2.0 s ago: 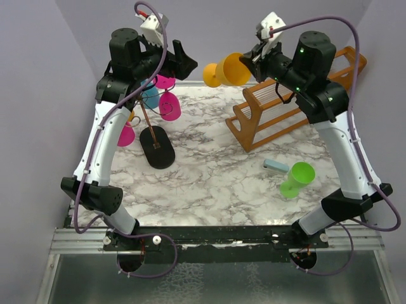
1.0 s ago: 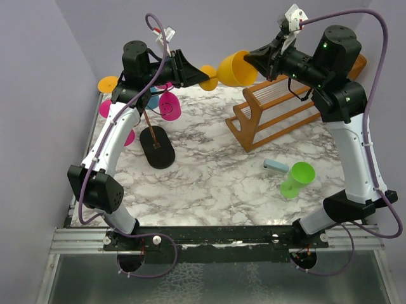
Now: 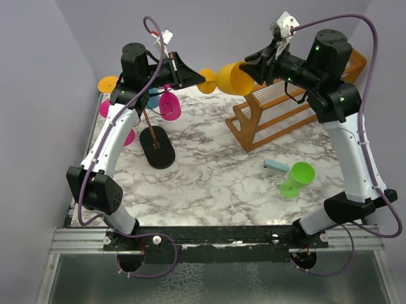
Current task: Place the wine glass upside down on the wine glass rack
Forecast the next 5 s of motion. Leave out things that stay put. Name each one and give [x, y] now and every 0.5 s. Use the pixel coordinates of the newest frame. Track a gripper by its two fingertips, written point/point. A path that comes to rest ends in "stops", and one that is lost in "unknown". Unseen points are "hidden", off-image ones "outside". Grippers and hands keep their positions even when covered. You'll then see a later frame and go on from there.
orange wine glass: [228, 79] [222, 83] [212, 83] [200, 86] [188, 101] [176, 117] [168, 124] [166, 127] [169, 129] [171, 128] [173, 127]
robot's left gripper: [205, 78]/[205, 78] [194, 70]/[194, 70] [176, 51]/[177, 51] [177, 61]/[178, 62] [177, 86]/[177, 87] [168, 92]/[168, 93] [161, 96]/[161, 97] [160, 99]/[161, 100] [164, 103]/[164, 104] [167, 101]/[167, 102] [171, 100]/[172, 101]
robot's right gripper: [240, 65]/[245, 59] [242, 77]/[257, 55] [262, 83]/[279, 56] [270, 85]/[289, 58] [271, 88]/[289, 62] [271, 89]/[290, 62] [271, 91]/[289, 64] [272, 92]/[290, 65] stops

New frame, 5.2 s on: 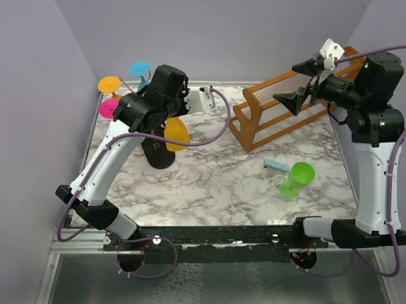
robot's left gripper: [171, 100]/[171, 102] [172, 103]/[173, 106] [177, 102]/[179, 111] [176, 101]/[179, 110] [169, 98]/[173, 107] [168, 100]/[171, 109] [172, 100]/[176, 111] [180, 102]/[188, 124] [173, 88]/[188, 114] stops
robot's right gripper: [274, 94]/[292, 68] [273, 95]/[291, 69] [272, 97]/[289, 71] [272, 98]/[289, 72] [272, 98]/[289, 72] [271, 98]/[288, 73] [271, 101]/[287, 76] [282, 128]/[301, 105] [297, 163]/[314, 148] [303, 167]/[314, 159] [302, 170]/[305, 168]

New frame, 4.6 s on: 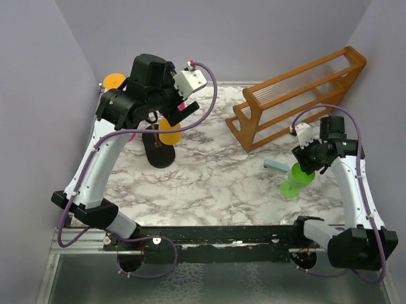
green wine glass: [298, 179] [293, 180] [281, 160] [271, 135] [266, 108] [262, 91] [258, 87] [254, 85] [250, 86] [240, 91] [218, 103]
robot's left gripper: [170, 87]/[186, 113] [170, 87]/[186, 112] [171, 83]/[188, 107] [158, 69]/[180, 87] [182, 61]/[202, 74] [201, 67]/[214, 73] [211, 78]/[221, 82] [218, 85]/[224, 87] [221, 87]/[222, 87] [213, 83]/[214, 83] [189, 76]/[190, 76]
robot's right gripper: [302, 169]/[311, 163] [301, 170]/[302, 168] [286, 155]/[287, 154] [279, 122]/[280, 120] [279, 90]/[280, 88] [277, 77]/[278, 76] [272, 74]/[273, 73] [268, 73]/[269, 71] [267, 75]/[267, 73] [261, 92]/[268, 74] [266, 106]/[275, 78]

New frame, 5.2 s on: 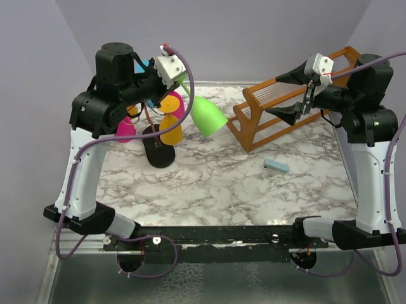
green wine glass: [204, 111] [172, 132] [154, 138] [148, 133] [143, 130] [139, 131] [136, 135] [136, 138] [137, 139] [140, 139] [143, 140]
robot's left gripper: [179, 83]/[179, 84] [150, 103]/[151, 104] [137, 111]/[137, 112] [136, 107]/[136, 107] [131, 104]/[131, 104] [126, 105]/[126, 105] [125, 108]/[125, 108] [126, 111]/[126, 111] [126, 111]/[126, 112] [131, 112]/[131, 113] [137, 115]/[137, 116]
robot's right gripper: [266, 108]/[275, 79] [265, 112]/[274, 83] [265, 114]/[274, 85] [265, 117]/[274, 89] [264, 118]/[272, 91] [263, 118]/[271, 92] [262, 120]/[270, 94] [262, 120]/[270, 94] stops

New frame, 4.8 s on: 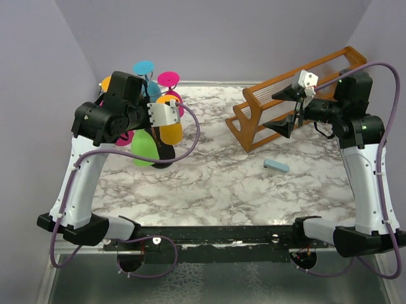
robot's left gripper: [136, 114]/[136, 115] [137, 114]/[138, 117] [139, 109]/[140, 117] [142, 110]/[144, 121] [149, 109]/[151, 122] [145, 83]/[160, 101] [108, 68]/[139, 78] [87, 72]/[120, 73] [79, 77]/[114, 79] [74, 88]/[110, 89] [76, 96]/[112, 97]
robot's right gripper: [263, 123]/[272, 97] [263, 123]/[272, 97] [263, 124]/[271, 98] [263, 124]/[272, 98] [264, 123]/[273, 97] [269, 108]/[287, 85] [282, 81]/[309, 68] [289, 74]/[320, 64] [298, 73]/[332, 62] [292, 87]/[323, 73] [294, 95]/[325, 79]

